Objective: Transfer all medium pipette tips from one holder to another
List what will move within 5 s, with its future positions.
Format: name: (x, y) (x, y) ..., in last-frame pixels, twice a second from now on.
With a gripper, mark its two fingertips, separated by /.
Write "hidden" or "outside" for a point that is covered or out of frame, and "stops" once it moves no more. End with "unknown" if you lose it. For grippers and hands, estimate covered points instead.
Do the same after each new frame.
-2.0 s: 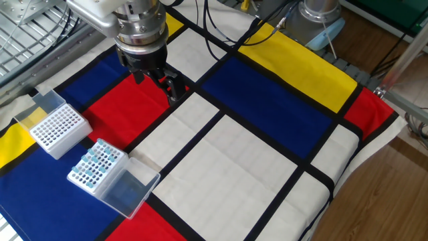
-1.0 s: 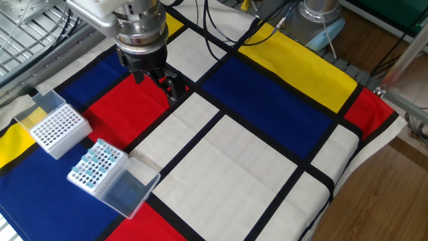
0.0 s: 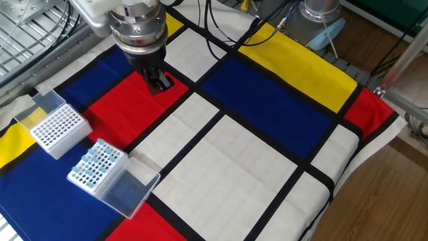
gripper: (155, 89)/(155, 88) (155, 89)/(154, 88) (155, 90)/(155, 89) (171, 93)/(156, 80) (174, 94)/(158, 81) (169, 85)/(162, 79) (177, 88)/(164, 77) (161, 83)/(160, 82) (150, 91)/(148, 88) (154, 106)/(144, 99) (152, 117)/(144, 111)

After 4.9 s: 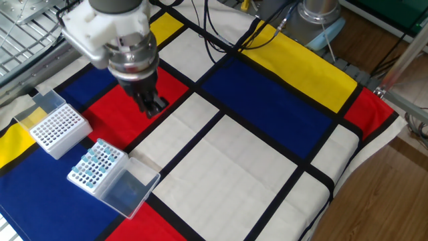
gripper: (152, 115)/(144, 108) (149, 129)/(141, 123) (147, 136)/(140, 130) (149, 135)/(142, 130) (151, 136)/(145, 131) (149, 139)/(147, 137) (151, 146)/(147, 143) (155, 149)/(147, 142) (145, 176)/(136, 168) (134, 192)/(133, 191) (127, 196)/(126, 195)

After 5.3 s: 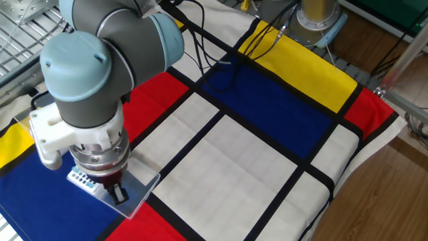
gripper: (116, 192)/(116, 192) (117, 185)/(117, 185) (107, 158)/(107, 158) (102, 140)/(101, 140) (101, 133)/(100, 132) (107, 133)/(98, 126) (111, 132)/(96, 123) (110, 133)/(95, 125) (105, 138)/(92, 131) (103, 144)/(90, 136) (102, 145)/(91, 138)

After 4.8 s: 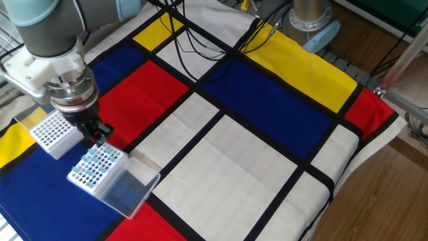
blue pipette tip: (103, 146) (103, 146) (103, 146) (103, 146) (103, 146) (102, 145) (101, 146) (99, 149) (99, 149) (97, 147) (94, 143)
white tip holder with several blue tips: (113, 179) (113, 179) (113, 179) (113, 179) (113, 178) (113, 177) (112, 178) (112, 183) (113, 186) stops
gripper: (102, 145)/(90, 137) (102, 145)/(91, 138) (105, 145)/(94, 138) (105, 145)/(97, 140) (103, 145)/(97, 141) (101, 141)/(100, 141) (99, 141)/(98, 141) (96, 146)/(95, 145) (95, 147)/(95, 147) (95, 144)/(94, 144) (91, 141)/(91, 141)

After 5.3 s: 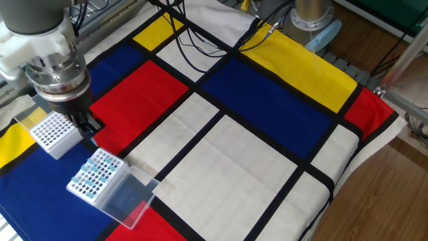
blue pipette tip: (92, 140) (89, 130) (88, 125) (89, 125) (84, 122) (76, 111) (69, 101) (62, 92) (61, 92) (61, 94) (61, 96)
gripper: (89, 136)/(89, 136) (84, 125)/(84, 125) (83, 119)/(83, 119) (87, 121)/(86, 120) (82, 120)/(82, 120) (75, 109)/(74, 109) (64, 92)/(63, 92) (58, 88)/(58, 88) (57, 90)/(57, 89) (58, 91)/(57, 91) (58, 93)/(58, 93)

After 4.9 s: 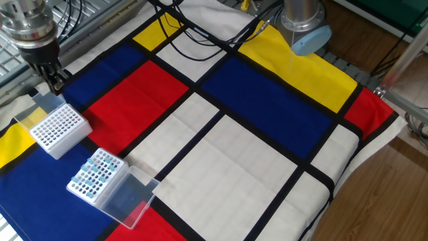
blue pipette tip: (61, 96) (62, 98) (62, 99) (62, 100) (63, 101) (65, 102) (68, 104) (71, 108) stops
gripper: (58, 93)/(58, 92) (58, 95)/(58, 94) (58, 95)/(58, 95) (59, 96)/(58, 96) (59, 97)/(59, 97) (61, 99)/(61, 99) (66, 100)/(63, 99) (71, 100)/(64, 96) (71, 101)/(64, 97) (73, 103)/(64, 98) (81, 116)/(72, 110)

